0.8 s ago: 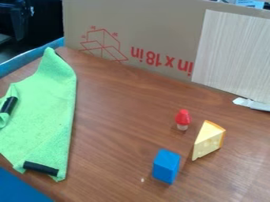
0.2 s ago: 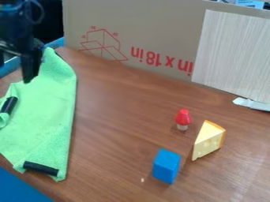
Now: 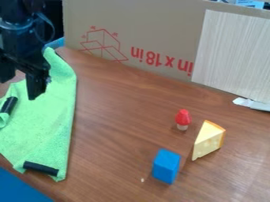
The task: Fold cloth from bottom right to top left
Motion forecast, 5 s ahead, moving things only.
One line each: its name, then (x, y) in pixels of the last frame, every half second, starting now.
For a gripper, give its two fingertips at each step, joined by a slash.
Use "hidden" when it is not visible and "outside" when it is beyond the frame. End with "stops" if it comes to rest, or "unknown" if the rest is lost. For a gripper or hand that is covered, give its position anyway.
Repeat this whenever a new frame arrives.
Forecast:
green cloth: (40, 118) (40, 118) (40, 118) (40, 118) (40, 117) (40, 113) (41, 102) (41, 91) (41, 80) (40, 69) (35, 63)
black robot gripper: (32, 100)/(3, 83) (34, 138)/(26, 116) (36, 166)/(35, 141) (41, 179)/(42, 154) (42, 175)/(43, 158) (42, 160)/(42, 153) (41, 122)/(41, 114) (40, 91)/(41, 85) (39, 61)/(42, 56) (36, 35)/(39, 30) (23, 31)/(26, 26)

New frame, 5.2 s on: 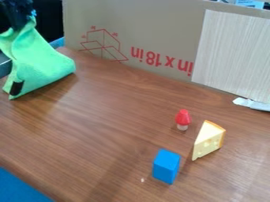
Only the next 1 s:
green cloth: (32, 62) (29, 62) (31, 69)
black robot gripper: (18, 30)/(21, 25) (9, 27)/(12, 22) (4, 28)/(11, 18)

